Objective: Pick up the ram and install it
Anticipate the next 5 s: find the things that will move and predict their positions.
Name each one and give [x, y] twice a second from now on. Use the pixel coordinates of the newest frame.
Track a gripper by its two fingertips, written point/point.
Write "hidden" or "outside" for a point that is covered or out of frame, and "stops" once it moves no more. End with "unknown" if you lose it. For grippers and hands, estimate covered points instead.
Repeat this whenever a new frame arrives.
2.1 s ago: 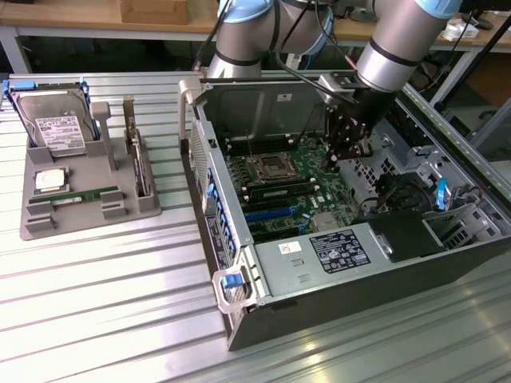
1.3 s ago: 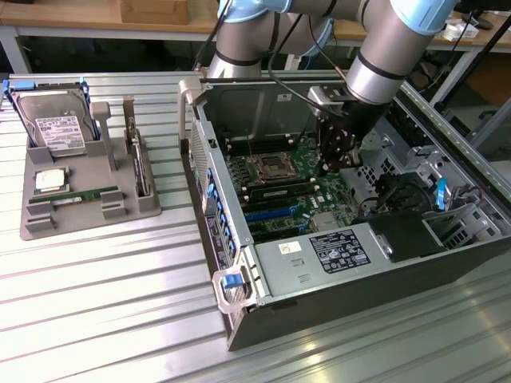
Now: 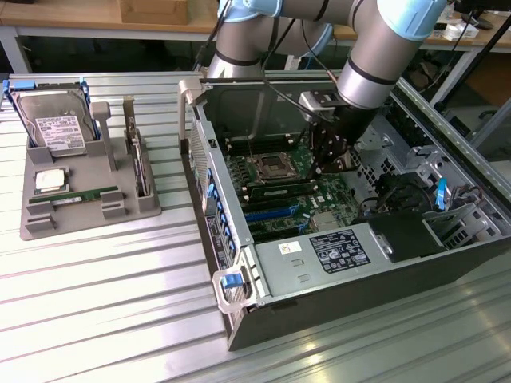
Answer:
gripper: [310, 177]/[310, 177] [286, 180]/[286, 180] [270, 185]/[270, 185] [261, 188]/[261, 188] [261, 190]/[261, 190] [261, 190]/[261, 190] [273, 186]/[273, 186] [289, 184]/[289, 184] [309, 181]/[309, 181] [331, 173]/[331, 173] [336, 162]/[336, 163]

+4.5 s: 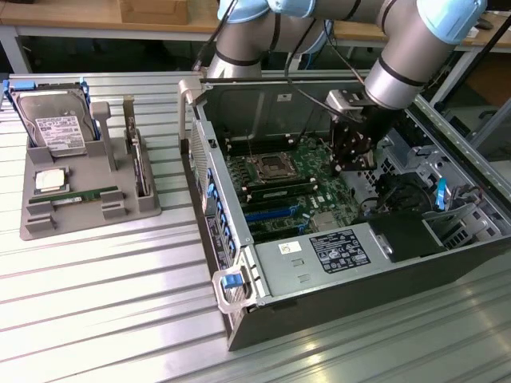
gripper: [331, 173]/[331, 173] [336, 162]/[336, 163] [336, 162]/[336, 162] [336, 162]/[336, 162] stops

